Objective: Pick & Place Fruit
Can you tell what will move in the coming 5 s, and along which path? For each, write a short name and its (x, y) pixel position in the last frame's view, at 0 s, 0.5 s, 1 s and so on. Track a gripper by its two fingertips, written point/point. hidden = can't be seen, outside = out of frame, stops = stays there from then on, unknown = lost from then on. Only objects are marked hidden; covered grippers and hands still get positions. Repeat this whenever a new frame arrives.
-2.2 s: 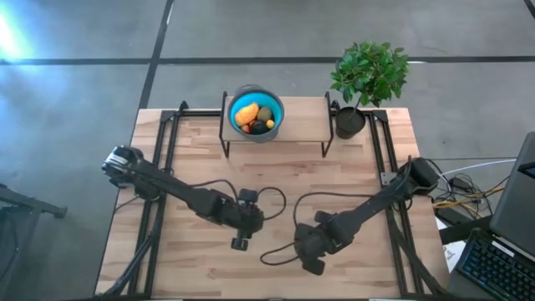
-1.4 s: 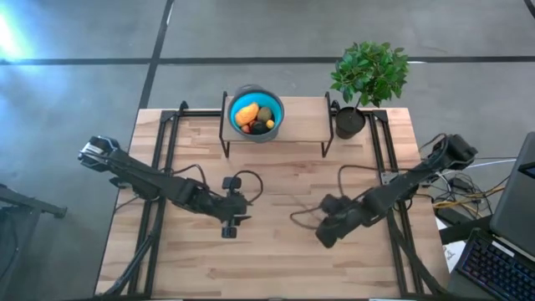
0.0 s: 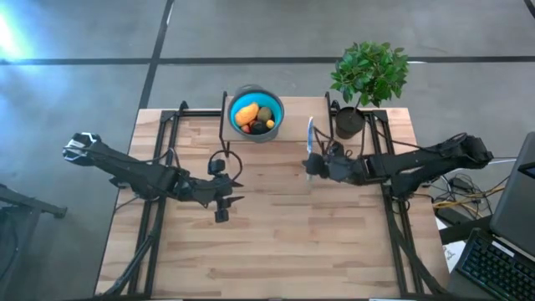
knife with green handle: (309, 149) (309, 133) (306, 126) (302, 123) (297, 121) stops
robot's left gripper: (243, 186)/(244, 196) (243, 181)/(245, 191) (242, 178)/(244, 187) stops
robot's right gripper: (303, 164)/(304, 164) (302, 144)/(302, 145) (301, 136)/(302, 136) (296, 131)/(297, 131) (296, 126)/(297, 127) (287, 125)/(288, 126) (295, 130)/(296, 131) (295, 132)/(296, 133) (294, 132)/(296, 133) (295, 132)/(297, 132) (295, 129)/(299, 130)

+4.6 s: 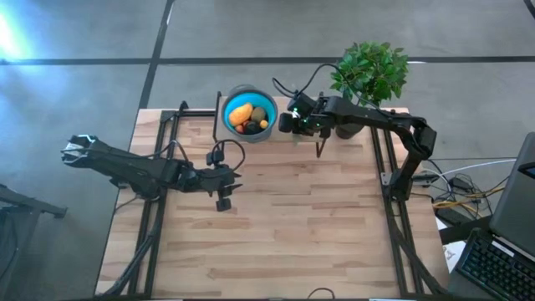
robot's left gripper: (241, 176)/(242, 184) (241, 176)/(242, 184) (240, 176)/(241, 184) (234, 173)/(235, 180) (229, 182)/(229, 183) (222, 183)/(222, 183) (216, 182)/(216, 182) (212, 182)/(212, 182) stops
robot's right gripper: (295, 132)/(297, 132) (294, 129)/(299, 130) (294, 127)/(301, 127) (294, 126)/(302, 124) (298, 137)/(302, 133) (305, 148)/(305, 148) (316, 150)/(316, 150) (327, 144)/(327, 144) (336, 147)/(336, 147) (346, 150)/(346, 150) (351, 154)/(351, 154)

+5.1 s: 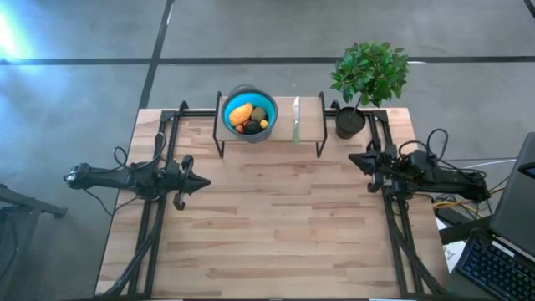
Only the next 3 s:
robot's right gripper: (349, 156)/(349, 156) (340, 165)/(340, 165) stops

